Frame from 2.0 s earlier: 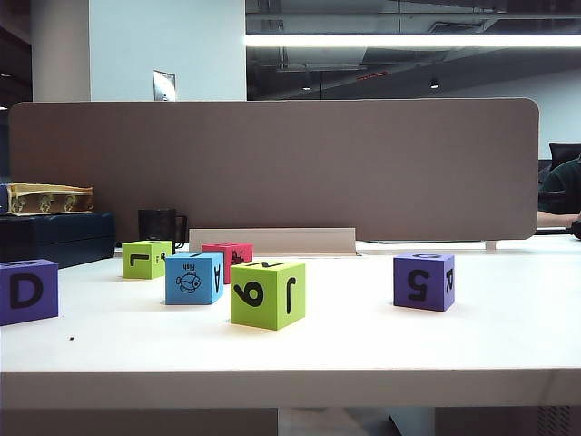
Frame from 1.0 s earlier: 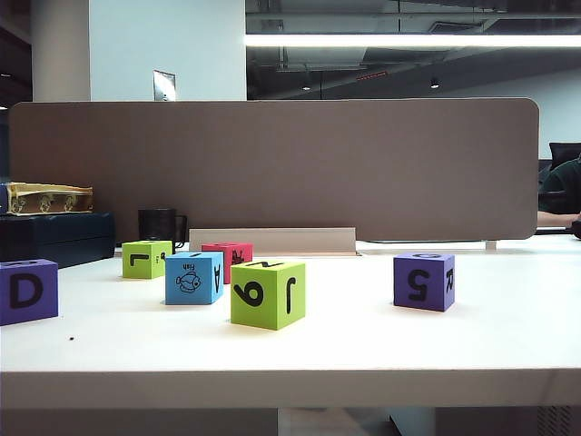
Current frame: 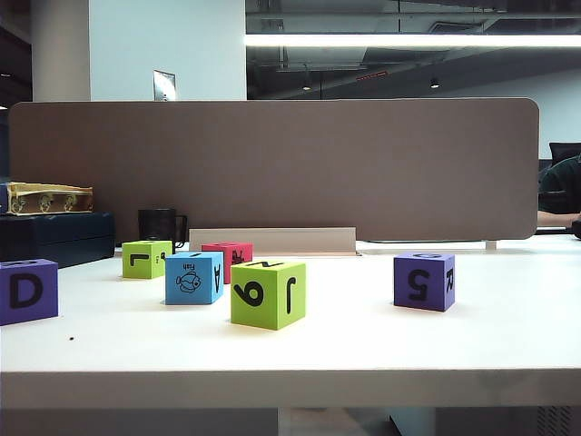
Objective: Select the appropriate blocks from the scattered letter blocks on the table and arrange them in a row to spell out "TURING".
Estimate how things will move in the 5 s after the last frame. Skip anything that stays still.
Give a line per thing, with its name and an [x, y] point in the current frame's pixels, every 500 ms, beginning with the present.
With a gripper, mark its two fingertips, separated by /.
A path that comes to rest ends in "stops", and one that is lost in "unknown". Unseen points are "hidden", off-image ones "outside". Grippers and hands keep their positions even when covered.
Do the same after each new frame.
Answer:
robot's left gripper: outside outside outside [0, 87]/[1, 87] [49, 89]/[50, 89] [93, 79]/[95, 79] [157, 100]/[158, 100] [220, 163]/[237, 149] [231, 208]/[280, 194] [221, 265]/[280, 262] [229, 281]/[288, 277]
robot's right gripper: outside outside outside [493, 57]/[494, 58] [449, 72]/[450, 73] [441, 64]/[441, 64] [446, 70]/[446, 71] [488, 103]/[489, 103] [504, 121]/[505, 122] [511, 130]/[512, 130] [511, 129]/[512, 130]

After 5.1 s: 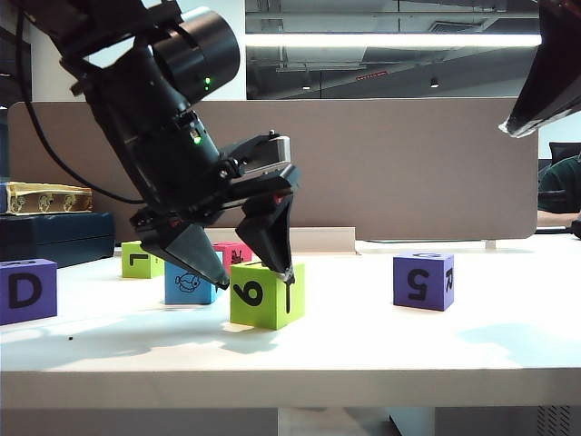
green block with 9 and J: [268, 294] [268, 293] [270, 292] [270, 292] [267, 289] [270, 294] [271, 294] [271, 294] [271, 294] [288, 278] [252, 256]
robot's left gripper: [230, 285]/[289, 281] [252, 289]/[297, 286] [279, 255]/[319, 249] [247, 258]/[296, 256] [245, 270]/[293, 268] [250, 238]/[296, 237] [234, 238]/[289, 228] [241, 251]/[298, 243] [242, 288]/[302, 281] [271, 274]/[308, 268] [238, 254]/[272, 250]
robot's right gripper: [511, 129]/[512, 130] [511, 130]/[512, 130] [513, 132]/[514, 132] [515, 134]/[516, 135] [515, 134]/[516, 135] [523, 142]/[524, 142] [526, 145]/[527, 145] stops

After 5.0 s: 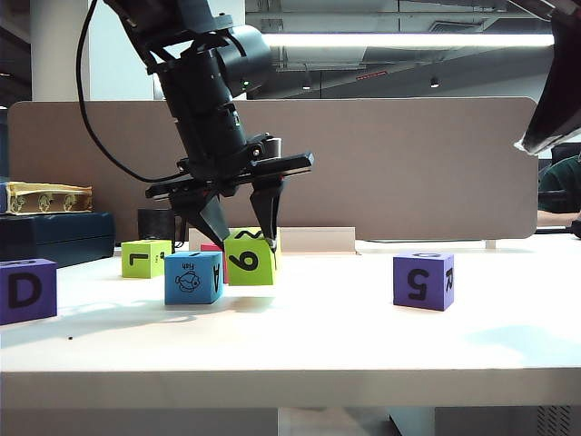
green block with 9 and J: [251, 256] [255, 261] [259, 266] [262, 272] [257, 274] [247, 275] [237, 271] [237, 271] [237, 271] [236, 272] [233, 275]
robot's left gripper: [239, 254]/[273, 250] [245, 265]/[279, 260] [245, 271]/[280, 266] [244, 267]/[292, 259] [240, 269]/[291, 262] [221, 272]/[272, 273] [222, 234]/[269, 239] [237, 219]/[284, 221] [245, 225]/[290, 225] [239, 239]/[285, 241] [226, 245]/[272, 248]

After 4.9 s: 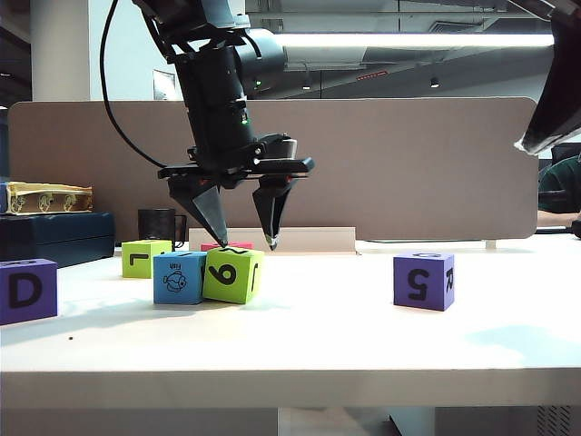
purple block with D and 9: [20, 292] [20, 292] [20, 292] [20, 292] [20, 292] [20, 292] [20, 292] [20, 292] [20, 292] [32, 292] [73, 281]
robot's left gripper: [227, 245]/[273, 248] [212, 234]/[256, 237] [132, 229]/[175, 235] [58, 229]/[98, 238] [43, 200]/[79, 208] [9, 180]/[50, 178] [4, 245]/[42, 251] [10, 244]/[40, 253] [16, 259]/[43, 267] [14, 282]/[34, 288] [40, 276]/[74, 277]
robot's right gripper: [528, 147]/[529, 147] [528, 147]/[529, 147] [528, 147]/[529, 147] [522, 155]/[523, 156] [480, 129]/[481, 130] [393, 36]/[394, 37] [388, 56]/[389, 58] [394, 62]/[394, 64] [394, 62]/[395, 64] [397, 66]/[398, 67] [397, 66]/[398, 67]

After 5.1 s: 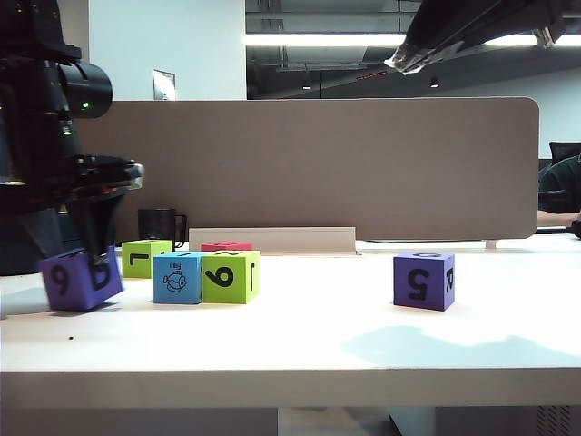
purple block with D and 9: [81, 279] [116, 264] [118, 271] [127, 278] stops
robot's left gripper: [59, 273]/[95, 271] [103, 259]/[138, 255] [102, 268]/[139, 264] [94, 275]/[145, 268] [106, 236]/[155, 228] [152, 188]/[191, 182] [191, 207]/[226, 206] [203, 214]/[245, 211] [202, 217]/[243, 215] [203, 251]/[245, 251] [209, 266]/[237, 266]
robot's right gripper: [397, 66]/[398, 67] [397, 66]/[398, 67] [397, 66]/[398, 67] [398, 67]/[399, 68] [401, 69]/[402, 71] [402, 71]/[403, 72] [407, 70]/[408, 71] [377, 41]/[378, 42] [373, 41]/[374, 42] [377, 45]/[378, 46] [377, 45]/[378, 46]

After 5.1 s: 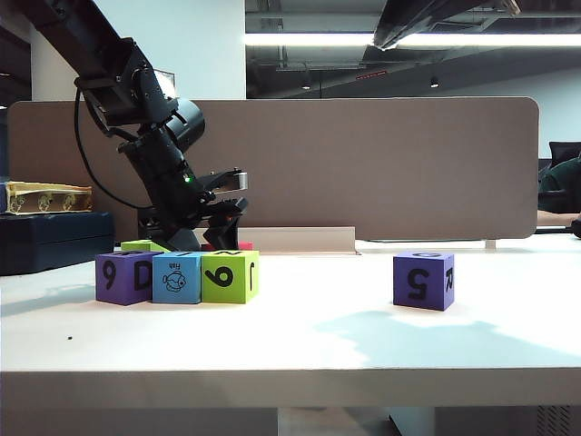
red letter block: [228, 263] [223, 261] [216, 263] [215, 262] [202, 263] [184, 265] stops
robot's left gripper: [208, 266]/[238, 266] [208, 233]/[237, 232] [196, 197]/[225, 198] [192, 232]/[218, 234] [172, 245]/[196, 249] [129, 239]/[154, 248] [184, 200]/[213, 203] [178, 232]/[212, 239] [180, 242]/[212, 250] [177, 251]/[202, 257] [180, 252]/[199, 257]
robot's right gripper: [377, 45]/[378, 46] [377, 45]/[378, 46] [378, 46]/[379, 47] [384, 52]/[385, 53] [385, 52]/[386, 53] [384, 52]/[385, 53] [384, 55]/[385, 56] [390, 59]/[391, 60] stops

